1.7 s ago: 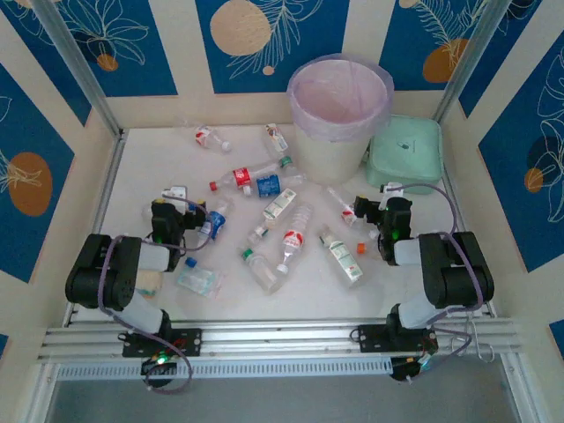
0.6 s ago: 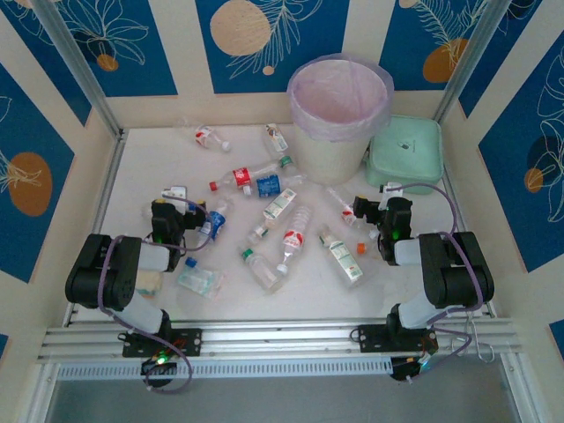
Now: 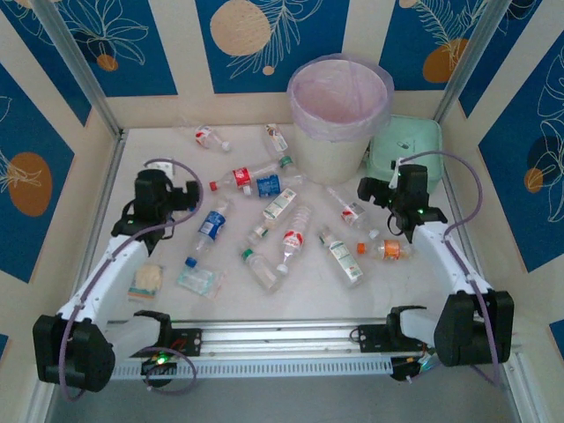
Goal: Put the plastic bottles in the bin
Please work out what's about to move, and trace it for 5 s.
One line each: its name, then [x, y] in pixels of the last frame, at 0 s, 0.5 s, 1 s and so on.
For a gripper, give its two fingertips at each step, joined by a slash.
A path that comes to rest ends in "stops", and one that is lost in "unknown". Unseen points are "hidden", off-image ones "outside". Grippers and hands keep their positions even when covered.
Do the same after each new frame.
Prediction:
clear bottle with blue label and blue cap: [210, 229] [210, 229] [219, 218] [256, 208] [298, 209] [321, 167] [360, 88] [346, 87] [334, 107] hidden hidden
robot's left gripper: [157, 185]/[191, 184] [181, 237]/[211, 242] [193, 236]/[210, 240] [251, 222]/[265, 229] [278, 228]/[291, 237] [254, 220]/[282, 233] [221, 237]/[253, 237] [214, 240]/[246, 237] [205, 239]/[236, 238] [178, 234]/[210, 224] [174, 220]/[194, 196]
robot's right gripper: [367, 185]/[398, 191] [353, 202]/[378, 214] [355, 196]/[379, 207] [314, 191]/[331, 198] [304, 189]/[317, 194] [332, 145]/[348, 147] [378, 56]/[400, 57] [345, 73]/[364, 73] [327, 105]/[349, 104] [348, 76]/[384, 76] [334, 166]/[363, 170]

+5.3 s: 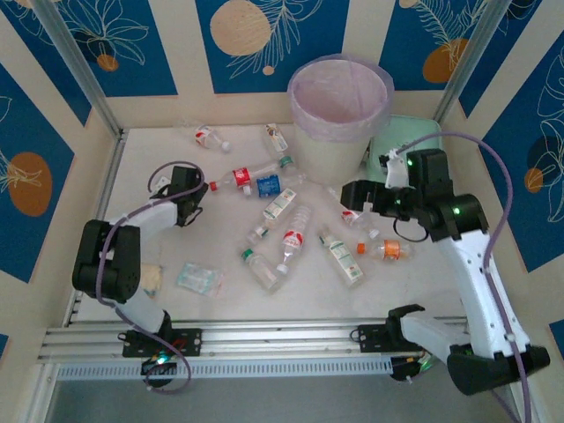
small Pepsi bottle with blue cap: hidden hidden [167, 208] [166, 207] [167, 207] [170, 210] [172, 204] [174, 197] [175, 197] [175, 194] [225, 189]
robot's left gripper: [180, 212]/[196, 188] [180, 215]/[189, 195] [166, 203]/[184, 178] [155, 226]/[160, 196] [163, 225]/[161, 198] [161, 220]/[165, 202] [198, 182]/[210, 174] [175, 208]/[195, 186] [178, 220]/[187, 201] [172, 212]/[180, 200] [233, 204]/[245, 200]
robot's right gripper: [344, 195]/[373, 198] [351, 216]/[380, 222] [350, 214]/[378, 221] [348, 210]/[375, 218] [349, 212]/[376, 219] [347, 213]/[374, 220] [318, 199]/[331, 202] [319, 203]/[336, 207] [328, 210]/[348, 214] [330, 196]/[343, 204] [307, 189]/[317, 194]

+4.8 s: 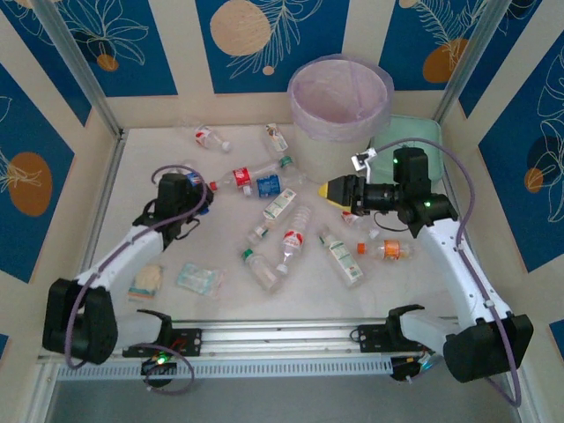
small Pepsi bottle with blue cap: [194, 184] [271, 197] [286, 199] [325, 139] [351, 77] hidden hidden hidden hidden hidden hidden
robot's left gripper: [195, 201]/[206, 192] [267, 210]/[277, 212] [282, 212]/[292, 215] [265, 213]/[288, 217] [236, 232]/[263, 231] [226, 239]/[252, 237] [217, 241]/[247, 240] [220, 247]/[250, 240] [250, 281]/[279, 267] [257, 288]/[281, 271] [259, 286]/[273, 274]
robot's right gripper: [319, 192]/[329, 199] [290, 185]/[306, 191] [282, 187]/[292, 190] [311, 143]/[323, 143] [352, 66]/[367, 67] [323, 110]/[337, 110] [312, 120]/[336, 120] [331, 87]/[363, 89] [351, 119]/[385, 120] [348, 156]/[379, 157] [345, 162]/[374, 163]

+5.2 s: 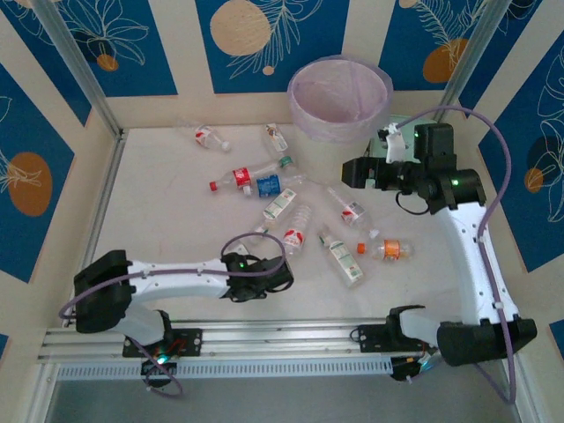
clear bottle with green neck band: [253, 264] [242, 220] [262, 218] [284, 217] [304, 200] [335, 144] [344, 76] [334, 108] hidden hidden hidden
robot's left gripper: [251, 281]/[265, 270] [242, 242]/[257, 238] [255, 236]/[270, 241] [276, 238]/[288, 245] [275, 230]/[298, 244] [270, 232]/[294, 243] [264, 234]/[288, 243] [262, 238]/[286, 246] [260, 239]/[286, 247] [257, 242]/[283, 250] [267, 247]/[297, 255]
robot's right gripper: [343, 171]/[370, 171] [306, 189]/[324, 181] [289, 204]/[302, 205] [284, 203]/[293, 205] [292, 192]/[299, 192] [334, 116]/[346, 113] [336, 54]/[349, 52] [327, 104]/[337, 103] [317, 122]/[335, 120] [320, 111]/[347, 108] [365, 80]/[402, 79]

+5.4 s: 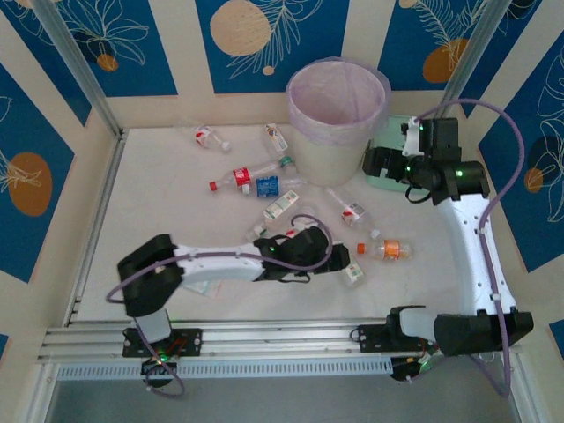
square bottle with white and green label: [342, 257] [340, 251] [338, 244] [334, 237] [322, 230] [317, 226] [317, 223] [332, 183] [351, 85] [347, 76] [333, 100]
robot's left gripper: [315, 264]/[344, 259] [335, 276]/[363, 267] [340, 276]/[358, 270] [325, 252]/[341, 252] [310, 245]/[322, 253] [315, 247]/[325, 255] [316, 243]/[325, 250] [295, 228]/[315, 241] [267, 234]/[289, 242] [249, 241]/[273, 245] [237, 244]/[263, 247]
robot's right gripper: [372, 162]/[406, 167] [382, 178]/[417, 185] [376, 184]/[410, 190] [359, 183]/[378, 187] [326, 192]/[339, 199] [320, 188]/[331, 195] [321, 192]/[327, 195] [339, 146]/[348, 147] [364, 49]/[377, 49] [345, 45]/[357, 42] [328, 80]/[338, 78]

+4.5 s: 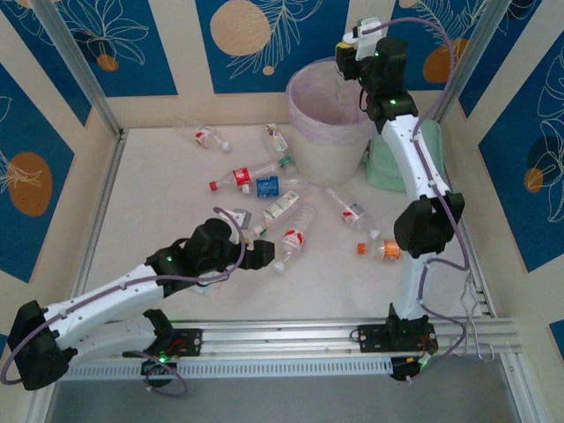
square bottle with white and green label: [347, 76] [333, 100] [330, 106] [330, 119] [328, 122] [327, 125] stops
clear bottle with red-white label and white cap: [204, 136] [204, 136] [204, 136] [204, 136] [204, 136] [204, 136] [204, 136] [202, 136] [197, 136] [192, 136] [197, 134]
robot's left gripper: [248, 241]/[273, 245] [237, 244]/[263, 247] [237, 247]/[263, 250] [230, 244]/[258, 246] [220, 233]/[250, 234] [211, 211]/[243, 209] [214, 162]/[244, 157] [204, 159]/[224, 140] [204, 157]/[219, 136] [205, 155]/[212, 145] [191, 158]/[196, 151]
robot's right gripper: [344, 46]/[357, 43] [328, 80]/[338, 78] [325, 92]/[334, 90] [321, 112]/[335, 111] [328, 98]/[350, 99] [348, 84]/[380, 84] [356, 154]/[386, 158] [353, 181]/[382, 186] [352, 188]/[380, 192] [353, 194]/[381, 198] [355, 197]/[382, 202]

